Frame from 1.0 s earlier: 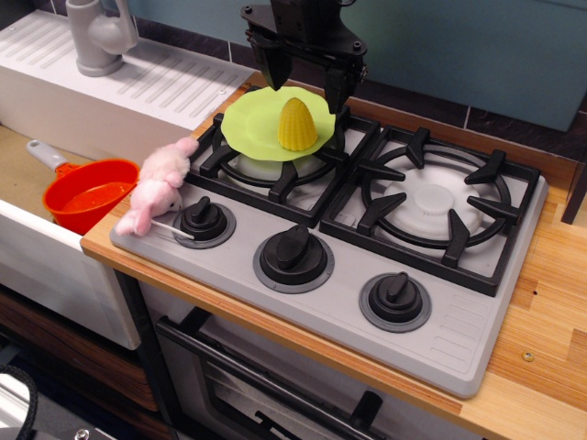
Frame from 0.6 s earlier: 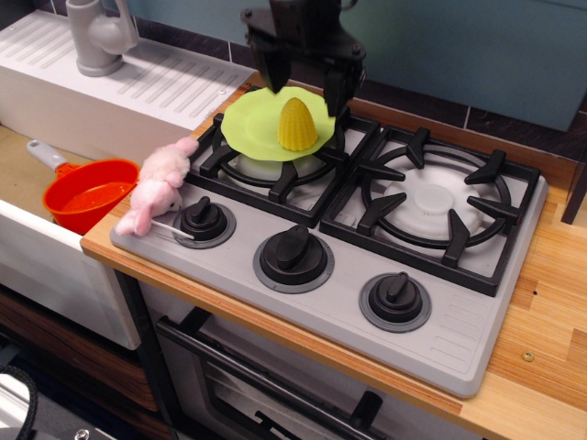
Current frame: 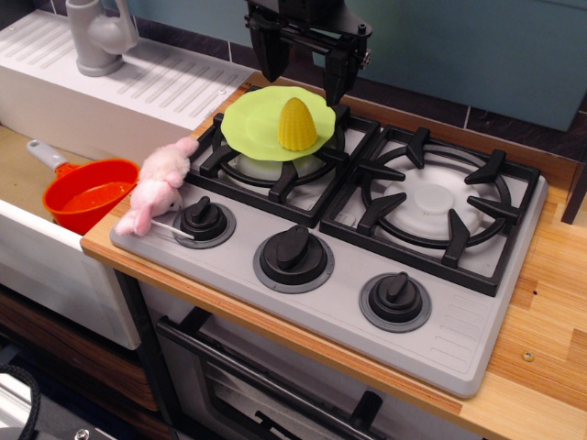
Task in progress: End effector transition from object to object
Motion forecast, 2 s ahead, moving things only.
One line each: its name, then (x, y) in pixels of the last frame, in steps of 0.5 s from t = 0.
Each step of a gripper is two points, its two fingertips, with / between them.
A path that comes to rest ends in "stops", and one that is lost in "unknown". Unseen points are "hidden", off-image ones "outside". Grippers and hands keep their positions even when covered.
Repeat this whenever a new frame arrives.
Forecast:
black gripper: (272, 80)/(332, 105) (244, 59)/(302, 87) (186, 99)/(240, 131) (149, 123)/(198, 156) (145, 158)/(178, 185)

